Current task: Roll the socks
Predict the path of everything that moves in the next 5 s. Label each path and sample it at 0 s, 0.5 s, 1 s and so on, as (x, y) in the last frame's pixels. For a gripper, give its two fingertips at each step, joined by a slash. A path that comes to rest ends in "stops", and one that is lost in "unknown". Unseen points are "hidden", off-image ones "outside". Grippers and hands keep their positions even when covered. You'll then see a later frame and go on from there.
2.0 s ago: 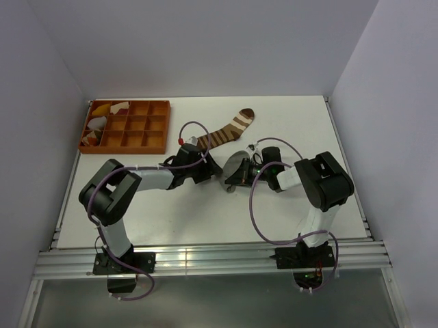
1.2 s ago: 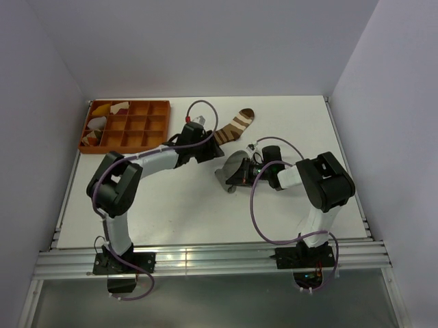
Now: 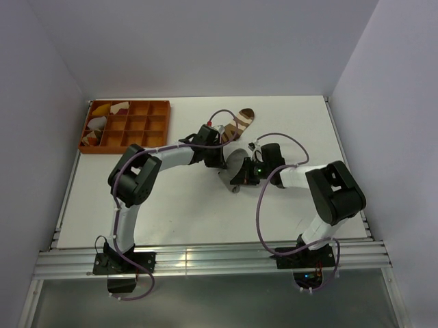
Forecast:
grey sock: (233, 168) (233, 169) (231, 170) (226, 171) (221, 171) (218, 171) (217, 171) (219, 169) stops
robot's left gripper: (225, 167)/(225, 167) (225, 167)/(225, 167) (224, 165)/(224, 165) (201, 155)/(216, 151) (193, 184)/(206, 175) (200, 182)/(210, 175) (203, 179)/(206, 177) (207, 173)/(207, 173) stops
robot's right gripper: (232, 183)/(232, 183) (236, 186)/(236, 186) (229, 184)/(229, 184) (227, 185)/(227, 185) (218, 187)/(218, 187) (216, 186)/(216, 186) (213, 186)/(213, 186) (214, 187)/(224, 181) (208, 192)/(218, 181) (205, 192)/(214, 180) (210, 185)/(210, 185)

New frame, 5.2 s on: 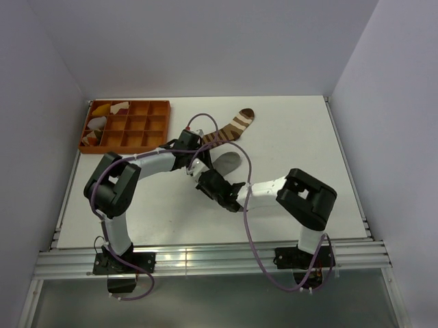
robot's left gripper: (202, 173)/(213, 171) (185, 168)/(199, 161) (196, 176)/(208, 168) (198, 176)/(208, 169) (204, 171)/(204, 171) (204, 171)/(204, 171) (203, 171)/(204, 170) (199, 170)/(199, 169) (202, 168)/(202, 168) stops
robot's right gripper: (210, 183)/(210, 183) (211, 182)/(211, 182) (210, 186)/(210, 186) (210, 187)/(210, 187) (210, 185)/(210, 185) (217, 159)/(224, 157) (226, 166)/(233, 167) (234, 168)/(242, 169) (206, 183)/(216, 174) (201, 193)/(210, 180) (203, 188)/(207, 182)

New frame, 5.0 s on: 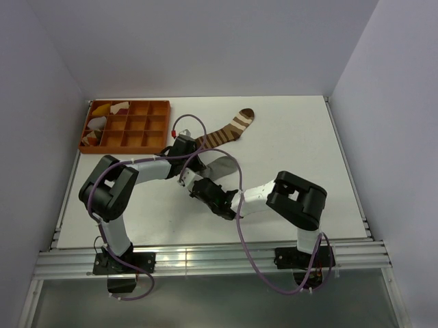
robot's left gripper: (204, 168)/(204, 168) (205, 168)/(205, 168) (205, 168)/(206, 168) (206, 168)/(206, 168) (206, 169)/(206, 168) (201, 171)/(211, 166) (192, 175)/(203, 168) (199, 172)/(209, 164) (203, 168)/(213, 161) (204, 168)/(213, 162) (209, 166)/(209, 165)
robot's right gripper: (204, 186)/(206, 183) (210, 183)/(210, 183) (204, 188)/(214, 178) (205, 188)/(214, 179) (206, 184)/(208, 182) (210, 178)/(210, 178) (216, 175)/(216, 175) stops

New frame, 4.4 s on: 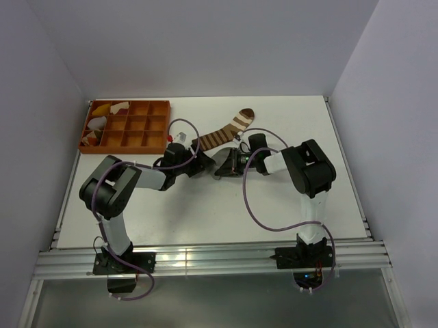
grey sock: (220, 162) (219, 162) (218, 162) (217, 161) (217, 162) (215, 162) (213, 163) (211, 164) stops
robot's left gripper: (204, 168)/(214, 162) (209, 166)/(209, 166) (209, 165)/(210, 165) (207, 167)/(207, 167) (207, 168)/(207, 168) (206, 168)/(207, 168) (193, 177)/(203, 170) (191, 176)/(200, 168) (194, 174)/(202, 167) (199, 170)/(199, 170) (199, 170)/(199, 170)
robot's right gripper: (216, 174)/(216, 174) (217, 174)/(217, 174) (217, 167)/(227, 164) (206, 180)/(216, 169) (207, 182)/(216, 173) (211, 178)/(212, 177) (209, 180)/(210, 179) (209, 179)/(209, 179) (207, 180)/(207, 180) (204, 185)/(209, 180) (206, 156)/(211, 153)

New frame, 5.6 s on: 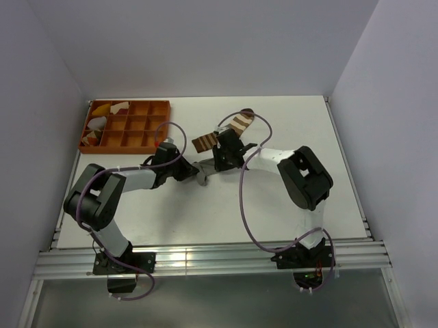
grey sock: (208, 168) (203, 161) (203, 161) (203, 161) (204, 164) (204, 168) stops
robot's right gripper: (217, 168)/(222, 167) (218, 179)/(224, 178) (216, 153)/(226, 153) (209, 157)/(218, 157) (215, 160)/(215, 160) (214, 173)/(214, 173) (209, 177)/(213, 178) (210, 175)/(216, 175) (198, 179)/(206, 177) (191, 177)/(200, 173) (192, 175)/(201, 172)

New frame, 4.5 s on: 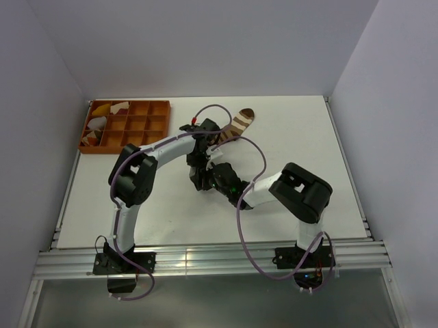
robot's left gripper: (194, 167)/(198, 167) (194, 167)/(198, 167) (192, 168)/(203, 166) (185, 177)/(197, 170) (177, 166)/(187, 158) (187, 158)/(194, 156) (198, 161)/(199, 161) (208, 164)/(208, 164) (208, 163)/(209, 162) (199, 158)/(213, 156) (179, 148)/(190, 140)
robot's right gripper: (191, 177)/(201, 173) (192, 175)/(200, 172) (196, 174)/(197, 174) (197, 178)/(198, 177) (197, 179)/(197, 179) (197, 180)/(198, 179) (197, 182)/(197, 181) (201, 181)/(201, 181) (206, 178)/(207, 178) (206, 176)/(207, 176) (207, 174)/(207, 174)

